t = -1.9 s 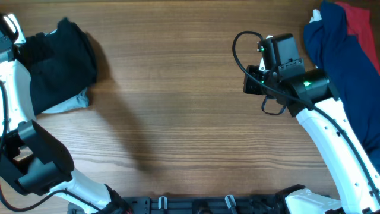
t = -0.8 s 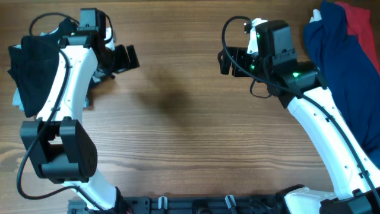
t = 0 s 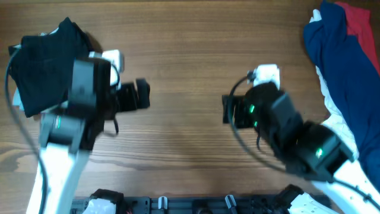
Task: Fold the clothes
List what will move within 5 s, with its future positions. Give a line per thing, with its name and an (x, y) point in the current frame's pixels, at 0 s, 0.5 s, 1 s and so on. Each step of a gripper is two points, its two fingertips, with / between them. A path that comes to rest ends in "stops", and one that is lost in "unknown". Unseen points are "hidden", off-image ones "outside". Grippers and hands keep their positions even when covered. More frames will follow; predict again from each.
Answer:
robot's left gripper: (117, 94)/(149, 92) (98, 118)/(133, 114) stops
robot's right gripper: (225, 99)/(260, 97) (220, 108)/(255, 108) (220, 108)/(255, 108) (219, 106)/(254, 107) (227, 114)/(262, 114) (238, 107)/(273, 108) (256, 102)/(290, 102) (285, 88)/(322, 90) (290, 95)/(328, 94) (274, 109)/(308, 103) (274, 108)/(307, 101)

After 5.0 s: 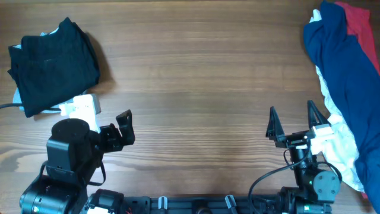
robot's left gripper: (98, 120)/(133, 116) (98, 120)/(133, 116) (98, 120)/(133, 116) (98, 120)/(133, 116) (98, 123)/(133, 119) (80, 138)/(114, 127) (93, 131)/(123, 123) (93, 111)/(124, 109) (101, 114)/(131, 113) stops
robot's right gripper: (274, 108)/(307, 101) (277, 109)/(309, 109) stops

